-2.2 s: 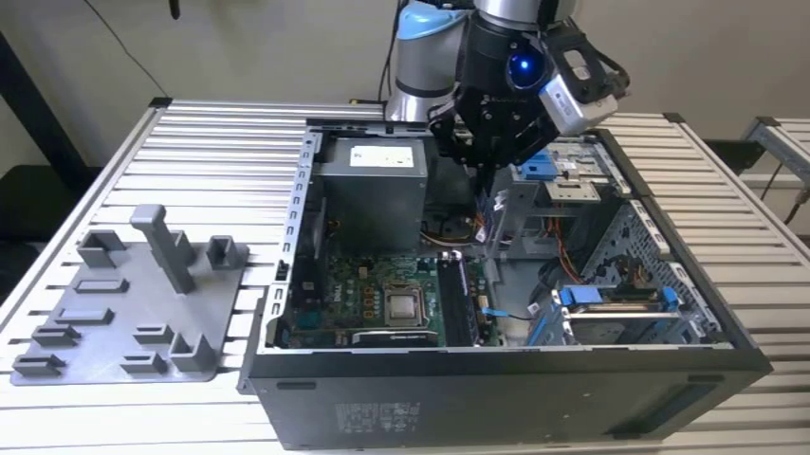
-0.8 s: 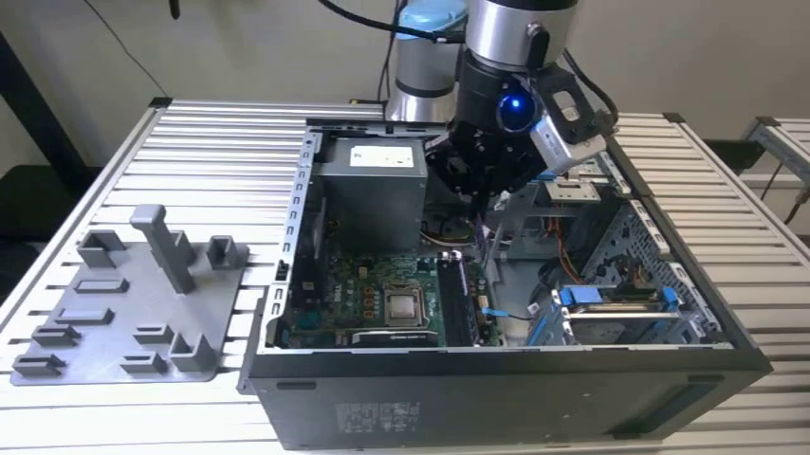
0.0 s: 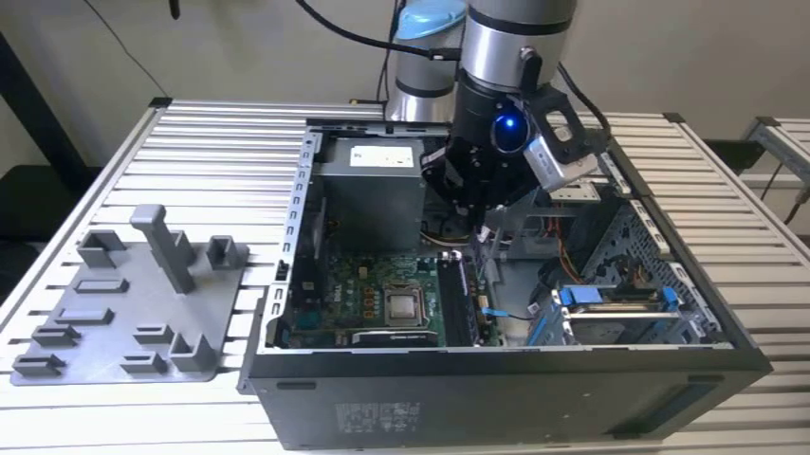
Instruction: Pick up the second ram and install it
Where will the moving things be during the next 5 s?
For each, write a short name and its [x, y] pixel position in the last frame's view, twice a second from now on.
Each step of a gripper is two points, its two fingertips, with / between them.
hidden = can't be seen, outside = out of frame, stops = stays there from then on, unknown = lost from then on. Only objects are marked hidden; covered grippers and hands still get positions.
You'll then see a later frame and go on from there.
RAM stick: [476, 250] [474, 258] [472, 265] [470, 273] [467, 278] [466, 280] [464, 284] [463, 289] [461, 294] [459, 298] [458, 301]
gripper: [473, 227]/[470, 227] [471, 235]/[468, 235] [471, 245]/[467, 245] [469, 253]/[466, 253] [468, 257]/[464, 257] [467, 260]/[464, 260] [466, 264]/[463, 265] [465, 269]/[461, 269] [463, 274]/[460, 274] [461, 279]/[458, 279] [460, 281]/[457, 281]

